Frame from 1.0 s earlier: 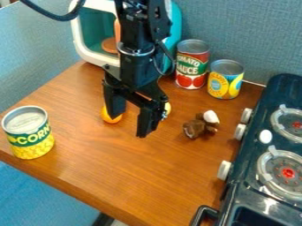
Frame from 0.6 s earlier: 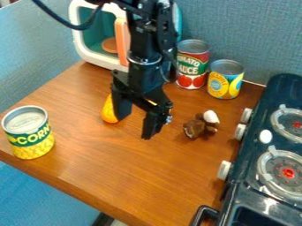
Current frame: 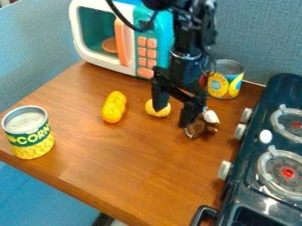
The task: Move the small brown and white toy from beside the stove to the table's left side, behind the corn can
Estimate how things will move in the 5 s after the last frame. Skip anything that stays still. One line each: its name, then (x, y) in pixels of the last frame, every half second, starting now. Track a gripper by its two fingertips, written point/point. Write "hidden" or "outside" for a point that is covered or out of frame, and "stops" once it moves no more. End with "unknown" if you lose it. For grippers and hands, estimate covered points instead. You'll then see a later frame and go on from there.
small brown and white plush toy: (201, 125) (201, 125) (202, 126) (196, 117) (156, 75) (93, 57) (67, 68) (65, 83) (56, 90) (55, 96) (55, 98)
black robot gripper: (159, 110)/(183, 127) (177, 120)/(200, 136) (184, 132)/(201, 143) (179, 128)/(188, 133) (141, 88)/(150, 93) (81, 70)/(89, 74) (53, 79)/(60, 83) (51, 93)/(58, 97) (41, 99)/(56, 102) (34, 96)/(61, 100) (35, 76)/(66, 80)

